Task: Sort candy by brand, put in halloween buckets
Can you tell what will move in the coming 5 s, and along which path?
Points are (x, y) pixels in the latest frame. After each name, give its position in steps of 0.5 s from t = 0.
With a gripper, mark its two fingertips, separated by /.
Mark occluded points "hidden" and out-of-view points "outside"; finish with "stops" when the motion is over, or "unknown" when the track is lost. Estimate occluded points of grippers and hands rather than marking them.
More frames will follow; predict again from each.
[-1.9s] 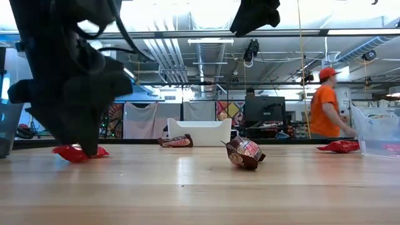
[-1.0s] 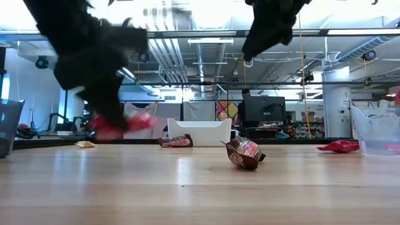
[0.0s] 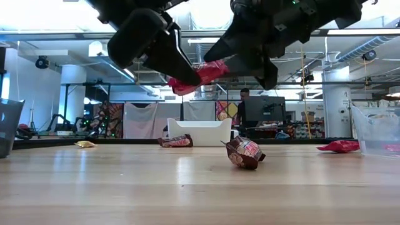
red candy packet: (198, 77) (199, 77) (288, 76) (323, 96) (358, 116) (379, 128) stops
brown candy packet: (244, 153) (244, 153) (244, 153) (244, 153) (244, 153) (244, 153) (244, 153) (226, 152) (191, 125) (146, 74) (122, 53)
robot's left gripper: (197, 79)/(197, 81) (199, 76)/(199, 78) (185, 62)/(180, 68) (169, 32)/(166, 34) (149, 34)/(145, 34) (139, 37)/(132, 37) (129, 31)/(120, 27) (125, 31)/(116, 22) (121, 33)/(110, 22) (127, 53)/(110, 47) (122, 46)/(120, 45)
robot's right gripper: (205, 61)/(210, 74) (207, 63)/(207, 65) (290, 60)/(291, 61) (396, 58)/(396, 59) outside (291, 62)/(281, 71) (261, 137)/(243, 129) (252, 165)/(236, 154) (225, 149)/(223, 147) (151, 80)/(151, 81) (146, 70)/(145, 74)

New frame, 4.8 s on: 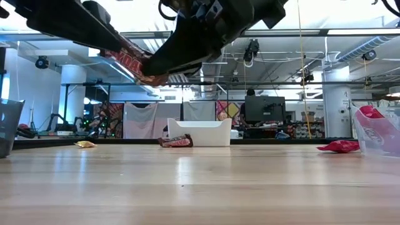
brown candy packet: (135, 61) (103, 41) hidden hidden hidden hidden hidden hidden hidden hidden hidden
red candy packet: (341, 146) (341, 146) (341, 146) (341, 146) (341, 146) (342, 146) (343, 146) (336, 141) (332, 81) (357, 97) (384, 128)
robot's left gripper: (128, 50)/(119, 47) (108, 31)/(106, 29) outside outside (15, 43)/outside (58, 33)/(40, 32) (60, 33)/(44, 33) (61, 33)/(45, 32) (71, 26)/(57, 25) (77, 13)/(62, 4) (114, 38)/(113, 29)
robot's right gripper: (146, 70)/(145, 72) (153, 60)/(154, 70) (197, 34)/(194, 52) (243, 60)/(246, 74) (299, 109)/(307, 108) (324, 135)/(326, 133) (333, 156)/(333, 152) (327, 154)/(327, 154) (284, 88)/(284, 88) (368, 54)/(368, 55) (323, 67)/(325, 73)

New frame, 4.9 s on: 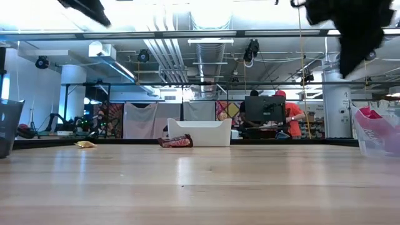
small yellow candy packet: (85, 144) (85, 144) (85, 144) (85, 144) (95, 137) (144, 105) hidden hidden hidden hidden hidden
brown candy packet: (176, 141) (176, 141) (176, 141) (176, 141) (176, 141) (176, 141) (176, 141) (176, 141) (176, 141) (173, 137) (157, 117)
robot's left gripper: (108, 23)/(103, 14) (97, 91)/(103, 94) (83, 124)/(91, 128) (87, 140)/(95, 143) (90, 146)/(90, 146) (165, 94)/(165, 94) (192, 105)/(195, 104) (169, 97)/(169, 97) (168, 110)/(171, 112) (163, 137)/(166, 142) (164, 144)/(165, 145)
robot's right gripper: (344, 72)/(346, 77) (290, 58)/(294, 61) (290, 58)/(294, 61) (290, 58)/(294, 61) (289, 58)/(294, 61) (285, 58)/(290, 61) (285, 58)/(291, 61) (288, 64)/(294, 67) (285, 61)/(290, 65) stops

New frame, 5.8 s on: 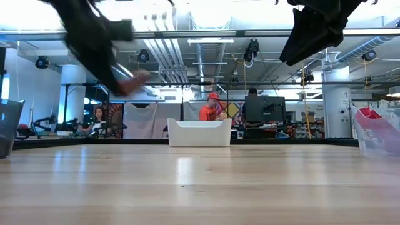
brown candy packet: (131, 84) (4, 47) hidden hidden hidden hidden hidden hidden hidden hidden hidden
robot's left gripper: (123, 96)/(123, 96) outside outside outside (161, 8)/(158, 4) (101, 0)/outside (98, 30)/(97, 26) (100, 39)/(99, 35) (101, 41)/(100, 38) stops
robot's right gripper: (282, 60)/(288, 64) (277, 55)/(283, 60) (275, 53)/(281, 59) (266, 44)/(271, 47) outside/(280, 7) (336, 3)/(322, 15) outside/(335, 6) (357, 1)/(335, 12) stops

